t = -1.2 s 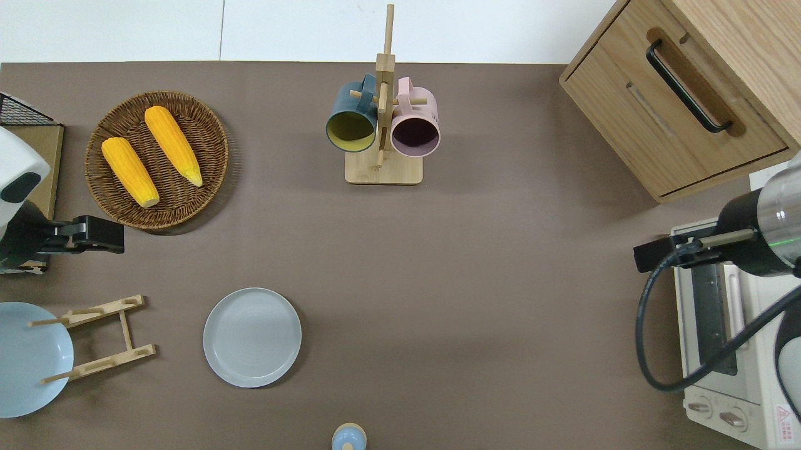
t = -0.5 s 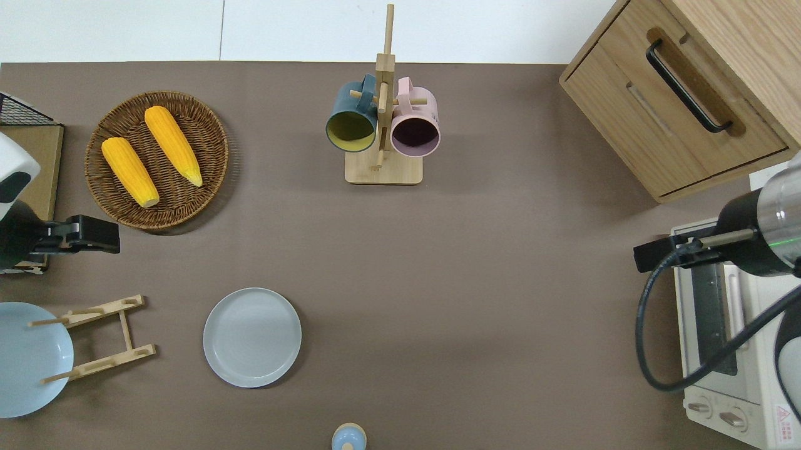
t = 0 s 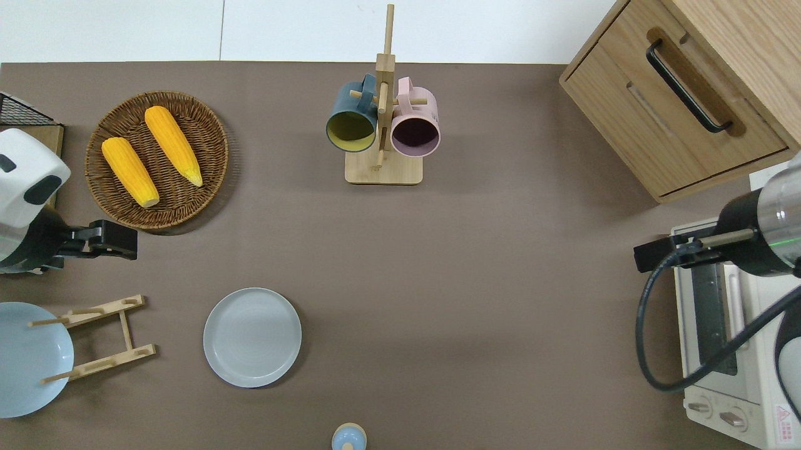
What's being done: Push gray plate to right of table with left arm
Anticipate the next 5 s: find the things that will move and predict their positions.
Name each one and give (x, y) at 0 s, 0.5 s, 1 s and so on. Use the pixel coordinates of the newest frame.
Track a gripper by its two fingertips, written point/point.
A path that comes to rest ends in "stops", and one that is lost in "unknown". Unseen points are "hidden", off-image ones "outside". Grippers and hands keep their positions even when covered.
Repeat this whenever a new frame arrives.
gray plate: (252, 337) (252, 337) (252, 337) (252, 337) (252, 337) (252, 334) (252, 329) (256, 323) (274, 315) (292, 306) (322, 299)
robot's left gripper: (134, 255)/(66, 263) (158, 269)/(95, 278) (182, 289)/(127, 297) (206, 320)/(156, 327) (225, 326)/(179, 333) (231, 325)/(192, 331) (213, 324)/(208, 326) (213, 325)/(210, 325) (213, 325)/(210, 325) (228, 320)/(226, 321) (281, 313)/(279, 314)

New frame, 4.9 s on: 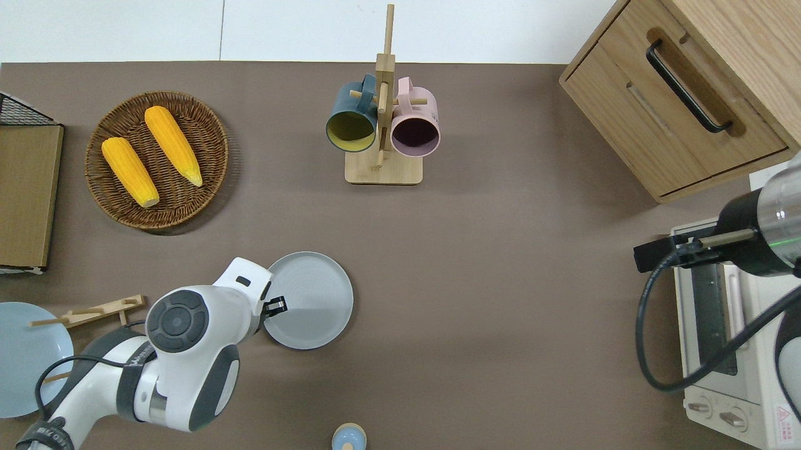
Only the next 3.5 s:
gray plate: (305, 300) (367, 297) (427, 304) (456, 306) stops
robot's left gripper: (266, 313)/(263, 314) (329, 314)/(327, 315) (390, 325)/(388, 327) (420, 328)/(418, 330) (420, 326)/(409, 332) (423, 315)/(382, 331) (350, 293)/(298, 303) (210, 272)/(146, 286)

